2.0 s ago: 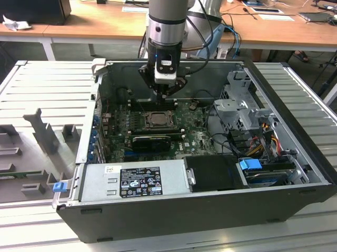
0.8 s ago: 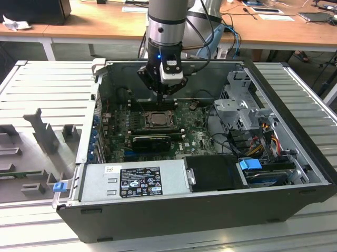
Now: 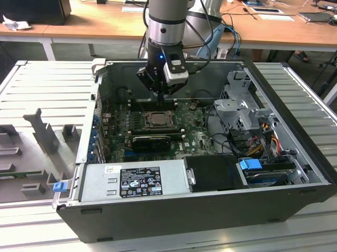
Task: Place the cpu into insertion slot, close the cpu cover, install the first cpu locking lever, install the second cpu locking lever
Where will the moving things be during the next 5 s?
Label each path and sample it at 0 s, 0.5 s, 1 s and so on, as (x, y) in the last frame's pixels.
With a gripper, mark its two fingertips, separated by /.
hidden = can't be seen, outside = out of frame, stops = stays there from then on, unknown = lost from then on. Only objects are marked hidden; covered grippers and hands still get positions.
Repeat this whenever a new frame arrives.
gripper: (161, 104)/(160, 104) (158, 104)/(158, 104) (158, 105)/(158, 105) (157, 105)/(157, 105) (151, 105)/(150, 105) (143, 105)/(143, 105) (134, 106)/(133, 106) (131, 105)/(131, 105) (131, 103)/(131, 103) (132, 101)/(131, 101) (136, 101)/(136, 101)

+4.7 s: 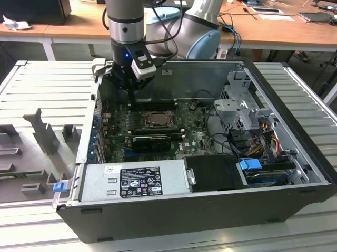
first metal CPU locking lever: (141, 106) (147, 106) (153, 106) (156, 107) stops
gripper: (133, 101)/(133, 101) (140, 101)/(140, 101) (147, 101)/(147, 101) (150, 100)/(150, 100) (150, 102)/(150, 102) (151, 104)/(151, 104) (154, 104)/(154, 104) (155, 105)/(155, 105) (156, 105)/(155, 105) stops

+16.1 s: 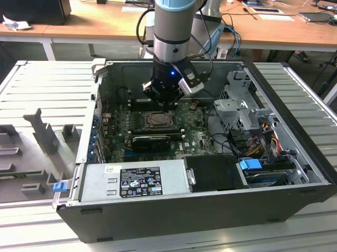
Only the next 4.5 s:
gripper: (165, 111)/(165, 111) (165, 116)/(165, 116) (166, 120)/(166, 120) (165, 122)/(164, 122) (161, 123)/(160, 123) (155, 125)/(155, 125) (153, 127)/(153, 127) (153, 129)/(152, 129) (150, 130)/(150, 130) (148, 130)/(148, 130)

